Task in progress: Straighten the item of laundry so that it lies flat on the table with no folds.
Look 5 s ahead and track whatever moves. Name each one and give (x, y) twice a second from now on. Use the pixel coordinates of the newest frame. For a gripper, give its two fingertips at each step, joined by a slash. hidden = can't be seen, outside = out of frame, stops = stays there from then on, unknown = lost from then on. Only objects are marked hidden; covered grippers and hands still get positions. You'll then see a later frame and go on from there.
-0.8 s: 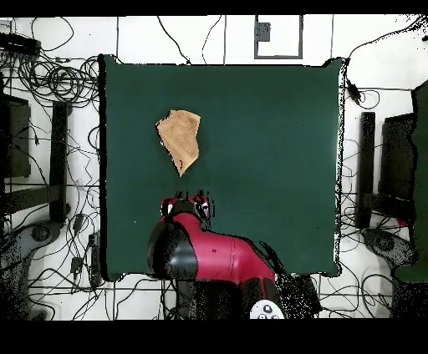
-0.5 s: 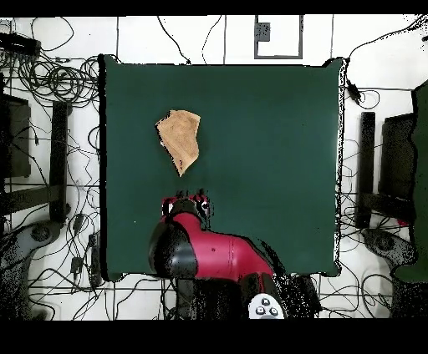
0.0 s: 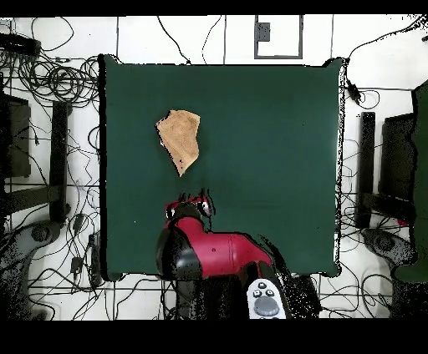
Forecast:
gripper: (186, 194)/(200, 191) (196, 179)/(210, 176) (201, 160)/(214, 157) (198, 159)/(212, 156) (193, 134)/(208, 131) (198, 114)/(213, 111) (203, 104)/(218, 101) (206, 104)/(220, 101) (205, 106)/(220, 103) (212, 105)/(226, 102) (221, 108)/(235, 105)

